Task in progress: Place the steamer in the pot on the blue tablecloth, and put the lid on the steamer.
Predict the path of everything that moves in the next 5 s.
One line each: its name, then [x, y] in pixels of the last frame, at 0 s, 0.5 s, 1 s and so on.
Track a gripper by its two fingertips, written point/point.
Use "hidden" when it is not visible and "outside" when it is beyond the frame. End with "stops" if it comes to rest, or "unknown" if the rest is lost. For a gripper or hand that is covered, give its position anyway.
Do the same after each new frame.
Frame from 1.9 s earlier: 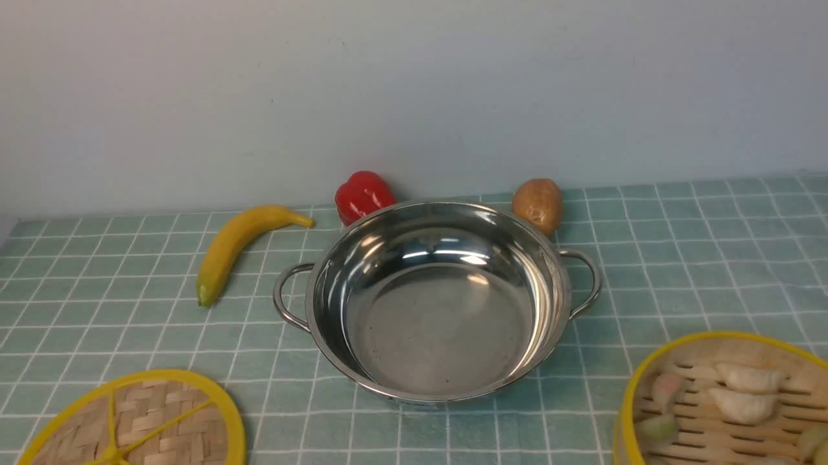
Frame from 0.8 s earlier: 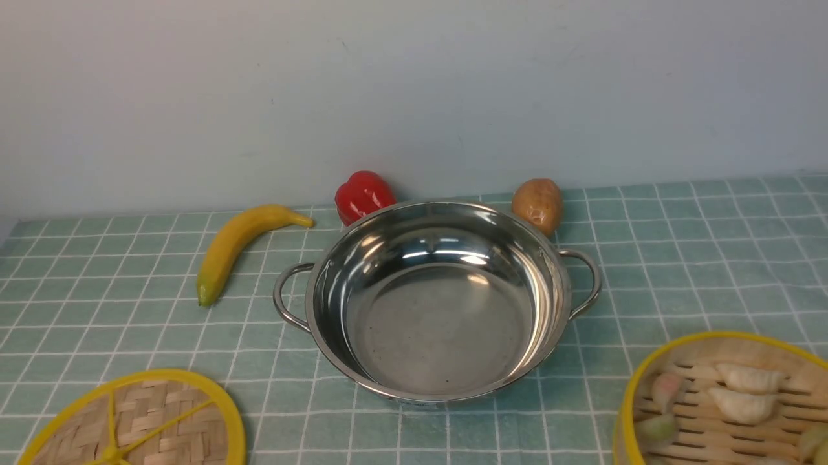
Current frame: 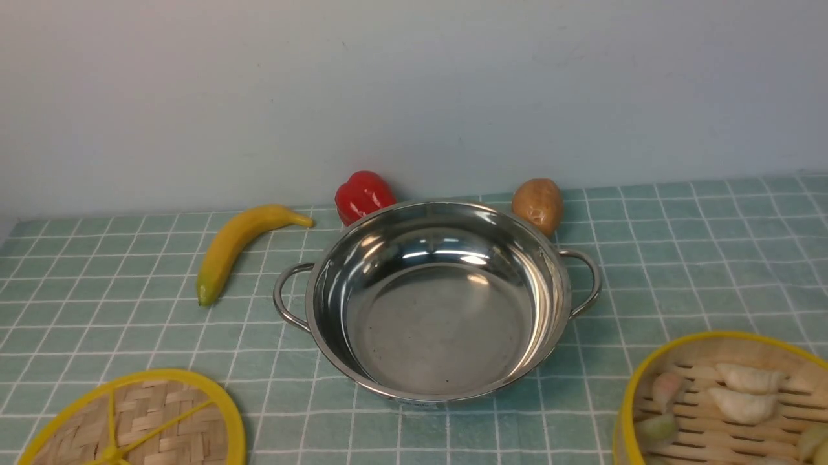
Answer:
yellow-rimmed bamboo steamer with dumplings: [744, 429] [744, 429] [744, 429] [744, 429] [744, 429] [744, 429] [744, 429] [768, 431] [776, 401] [699, 238] [523, 216]
robot's right gripper: outside outside [783, 464]/[809, 421] outside outside outside outside outside outside [631, 312]/[636, 306] [469, 295]/[472, 287]

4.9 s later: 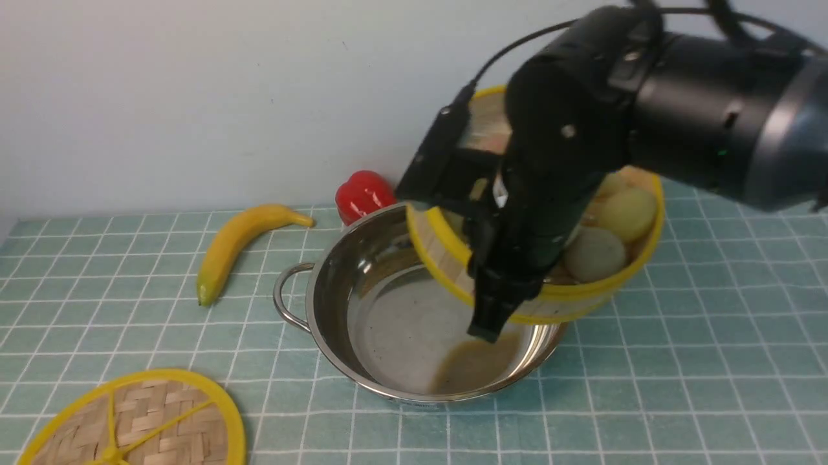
yellow-rimmed bamboo steamer with dumplings: [536, 207] [472, 256] [442, 288] [437, 299] stops
robot's right gripper: [502, 291]/[506, 283] [432, 327]/[434, 319] [432, 365]/[433, 357] [430, 380]/[431, 372] [424, 379]/[432, 338] [415, 294]/[432, 252] [550, 53]/[550, 53] [629, 19]/[633, 17] outside outside outside

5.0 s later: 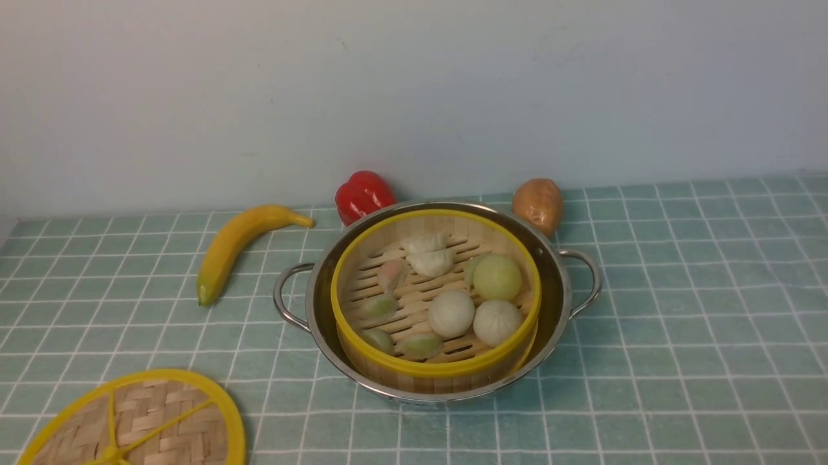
yellow-rimmed woven bamboo lid: [127, 450] [127, 450] [127, 450] [127, 450] [127, 450] [127, 450] [127, 450] [127, 450] [127, 450] [127, 450] [189, 300]
robot's left gripper: outside outside outside outside outside outside outside [77, 456]/[117, 460] [88, 456]/[126, 456] [104, 454]/[117, 454] [66, 284]/[81, 285]

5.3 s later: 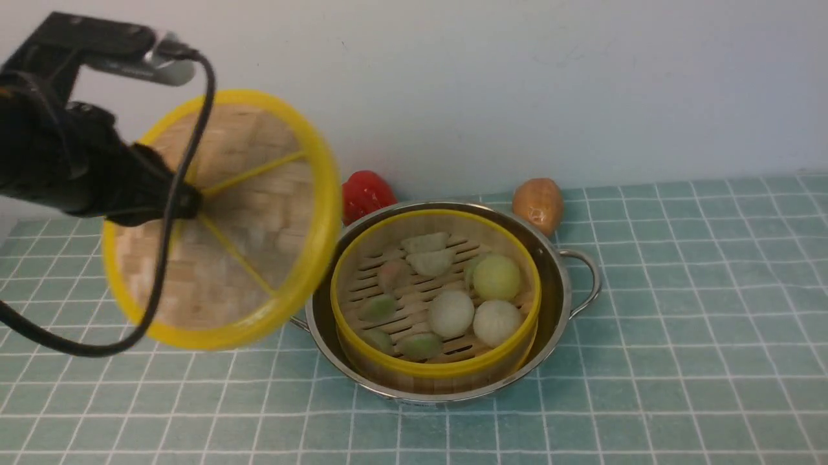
yellow-rimmed woven bamboo lid: [222, 220] [395, 243] [427, 260] [422, 259] [423, 260] [427, 268] [436, 286] [435, 282] [431, 273] [431, 280] [436, 268]
robot's left gripper: [183, 200]/[195, 204] [387, 218]/[395, 227] [398, 236]/[406, 245] [401, 242]/[407, 251] [404, 238]/[411, 247] [406, 244]/[412, 253] [442, 251]/[447, 261] [423, 251]/[428, 262] [423, 243]/[428, 253] [425, 250]/[430, 260] [426, 250]/[431, 260]

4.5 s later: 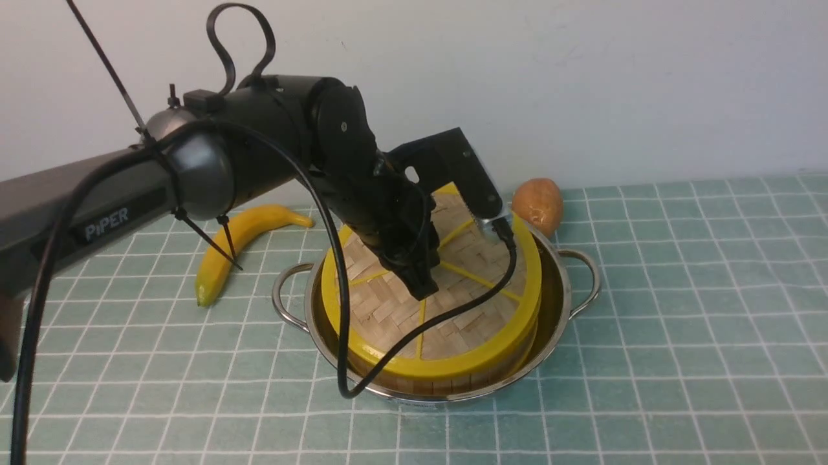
yellow-rimmed woven bamboo lid: [431, 280] [436, 267] [439, 259] [436, 263] [435, 275] [436, 276] stops
robot's left gripper: [425, 252]/[430, 262] [426, 250]/[431, 260] [430, 236]/[435, 246] [424, 233]/[429, 243] [431, 239]/[435, 248] [431, 239]/[434, 249] [432, 245]/[436, 255] [435, 247]/[439, 257] [437, 242]/[443, 255] [392, 103]/[425, 151] outside

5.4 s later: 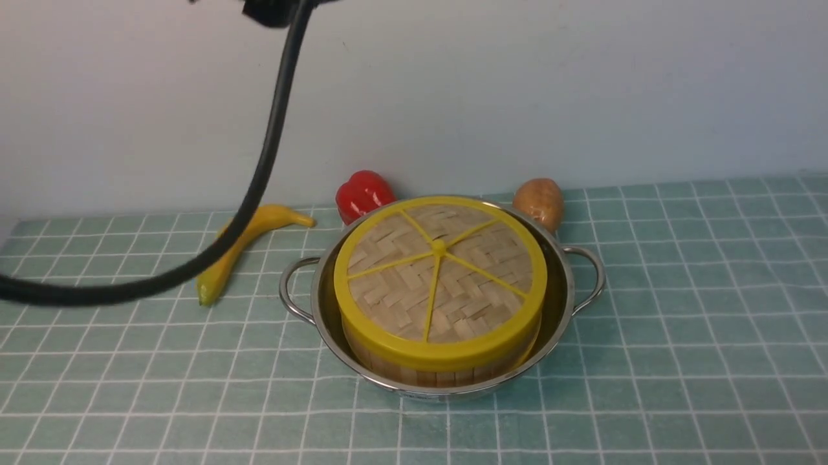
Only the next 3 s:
robot's left gripper: outside [39, 305]/[118, 323] outside outside stops

